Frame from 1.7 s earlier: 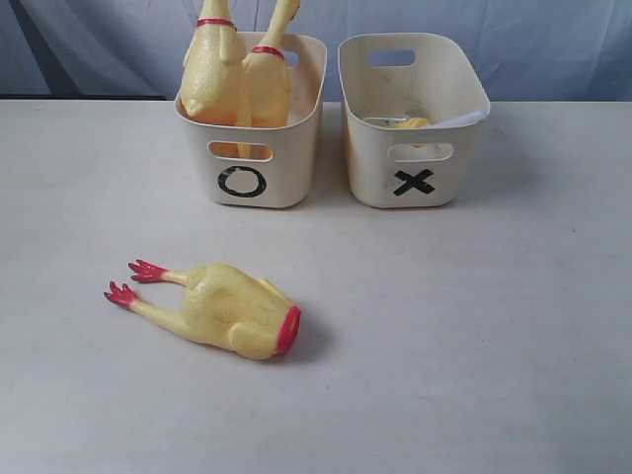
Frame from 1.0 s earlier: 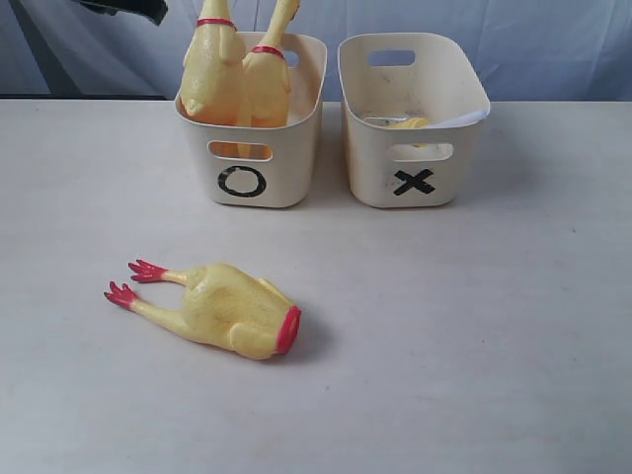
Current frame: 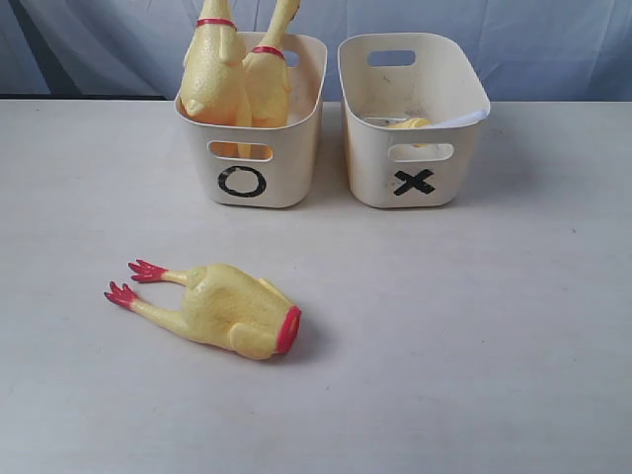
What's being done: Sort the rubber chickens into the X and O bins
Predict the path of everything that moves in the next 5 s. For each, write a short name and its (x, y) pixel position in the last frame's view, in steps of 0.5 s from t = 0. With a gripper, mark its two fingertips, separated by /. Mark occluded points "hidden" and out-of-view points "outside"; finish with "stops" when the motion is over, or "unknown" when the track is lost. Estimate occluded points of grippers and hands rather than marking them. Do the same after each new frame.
headless yellow rubber chicken: (223, 310) (223, 310) (223, 310) (223, 310) (223, 310) (220, 308) (218, 306) (217, 303) (234, 339) (232, 353) (225, 356)
robot's right gripper: outside (460, 274)/(502, 218) (330, 242)/(367, 203) (272, 300)/(301, 261) (253, 328)/(296, 279) (255, 334)/(296, 290) (261, 324)/(286, 298) (249, 279)/(270, 259) (285, 350)/(304, 331) (254, 365)/(286, 322) (206, 338)/(240, 293)

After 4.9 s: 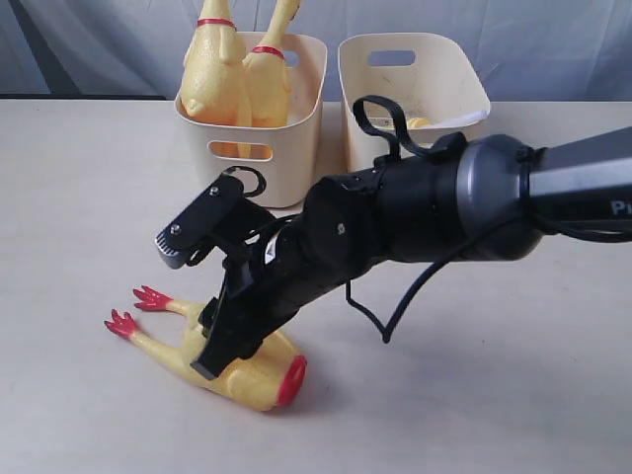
headless yellow rubber chicken: (225, 355) (223, 359) (221, 362) (220, 337) (244, 226) (293, 107) (363, 25) (382, 33) (404, 64) (386, 109) (384, 110)
robot's right gripper: (207, 341)/(241, 296) (211, 364)/(245, 321) (204, 365)/(232, 337) (185, 336)/(215, 309) (223, 223)/(256, 202) (298, 59)/(333, 52) outside (383, 22)/(409, 23) (418, 31)/(447, 37) outside outside

